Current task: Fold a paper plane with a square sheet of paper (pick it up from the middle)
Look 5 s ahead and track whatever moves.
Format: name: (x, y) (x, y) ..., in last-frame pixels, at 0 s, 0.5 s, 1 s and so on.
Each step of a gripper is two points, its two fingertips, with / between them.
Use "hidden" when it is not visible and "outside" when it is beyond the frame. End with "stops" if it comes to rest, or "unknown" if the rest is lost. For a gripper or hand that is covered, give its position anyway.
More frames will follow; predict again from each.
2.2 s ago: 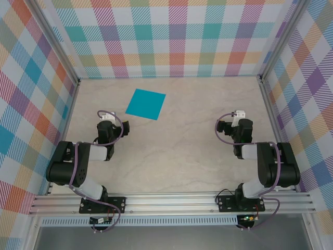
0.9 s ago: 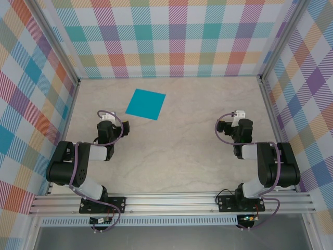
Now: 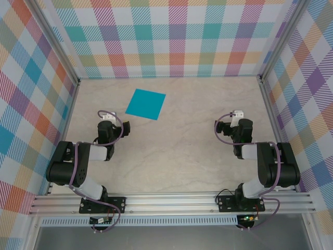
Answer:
teal square paper sheet: (146, 104) (146, 104) (146, 104) (146, 104) (146, 105) (152, 116) (158, 125) (160, 130) (162, 132) stops
robot's left gripper: (108, 123)/(125, 122) (104, 118)/(122, 117) (104, 113)/(119, 104) (135, 111)/(148, 103) (141, 107)/(154, 100) (145, 119)/(157, 110) (159, 135)/(170, 124) (140, 135)/(154, 124) (128, 139)/(142, 128) (128, 143)/(143, 133) (125, 141)/(140, 131)
robot's right gripper: (218, 120)/(235, 120) (220, 118)/(237, 118) (211, 119)/(224, 126) (206, 122)/(216, 130) (202, 124)/(212, 132) (196, 127)/(207, 135) (192, 137)/(204, 144) (176, 139)/(188, 144) (157, 138)/(168, 142) (158, 140)/(169, 144) (160, 143)/(171, 145)

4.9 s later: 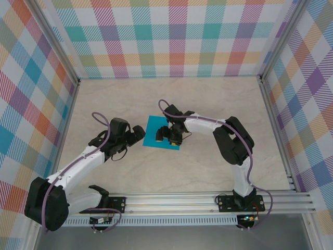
teal square paper sheet: (162, 133) (168, 135) (173, 137) (176, 139) stops
robot's left gripper: (127, 142)/(141, 133) (120, 145)/(134, 135) (115, 146)/(130, 136) (120, 148)/(135, 141) (124, 151)/(140, 143) (126, 148)/(142, 140) stops
robot's right gripper: (159, 141)/(170, 144) (170, 150)/(181, 148) (162, 144)/(174, 145) (166, 148)/(177, 148) (168, 136)/(184, 136) (167, 139)/(185, 139) (167, 141)/(184, 142) (167, 140)/(184, 140) (167, 141)/(184, 141) stops

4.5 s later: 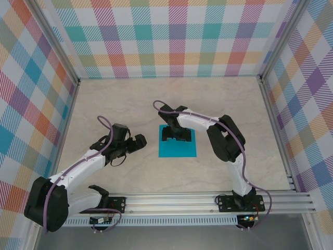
teal square paper sheet: (177, 141) (177, 141) (177, 141) (177, 141) (177, 141) (177, 141) (177, 141) (177, 141) (176, 141) (176, 142) (168, 130)
robot's right gripper: (168, 141)/(184, 141) (169, 141)/(184, 141) (167, 141)/(184, 141) (167, 142)/(184, 141) (168, 142)/(182, 142) (169, 141)/(182, 141) (167, 141)/(184, 141) (170, 143)/(184, 143) (169, 141)/(182, 142) (173, 142)/(177, 142) (167, 131)/(171, 133)

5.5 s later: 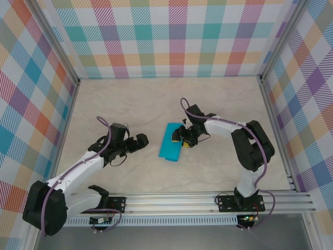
teal square paper sheet: (173, 142) (176, 141) (178, 143) (179, 143) (179, 143) (179, 143) (179, 143) (180, 142) (180, 140) (181, 145) (180, 143)
robot's left gripper: (131, 148)/(146, 141) (146, 144)/(157, 139) (166, 141)/(171, 139) (175, 139)/(175, 139) (177, 140)/(177, 140) (174, 141)/(174, 141) (176, 140)/(176, 140) (179, 137)/(179, 137) (179, 134)/(179, 133) (178, 142)/(179, 142) (178, 144)/(182, 141)
robot's right gripper: (173, 141)/(181, 145) (178, 141)/(187, 145) (179, 144)/(189, 148) (182, 143)/(192, 148) (182, 141)/(191, 147) (183, 142)/(191, 148) (181, 143)/(188, 149) (184, 140)/(192, 146) stops

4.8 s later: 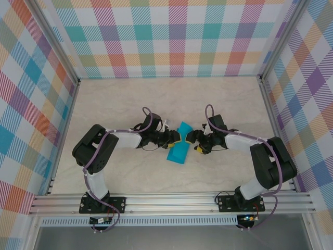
robot's left gripper: (178, 144)/(182, 140) (185, 141)/(185, 141) (184, 141)/(184, 140) (181, 142)/(183, 141) (165, 139)/(173, 137) (159, 139)/(168, 137) (157, 138)/(166, 137) (154, 138)/(163, 136) stops

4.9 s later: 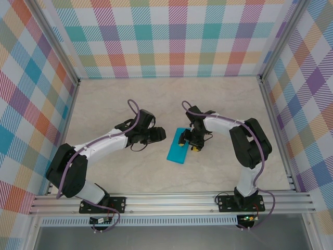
robot's left gripper: (154, 138)/(163, 136) (158, 140)/(165, 138) (165, 142)/(169, 141) (174, 141)/(174, 141) stops
robot's right gripper: (182, 146)/(192, 150) (182, 146)/(192, 150) (182, 146)/(192, 150) (182, 146)/(192, 150) (182, 146)/(192, 150) (184, 143)/(194, 147) (183, 142)/(184, 143) (184, 149)/(184, 149) (184, 150)/(185, 151) (184, 154)/(184, 154) (181, 154)/(181, 154)

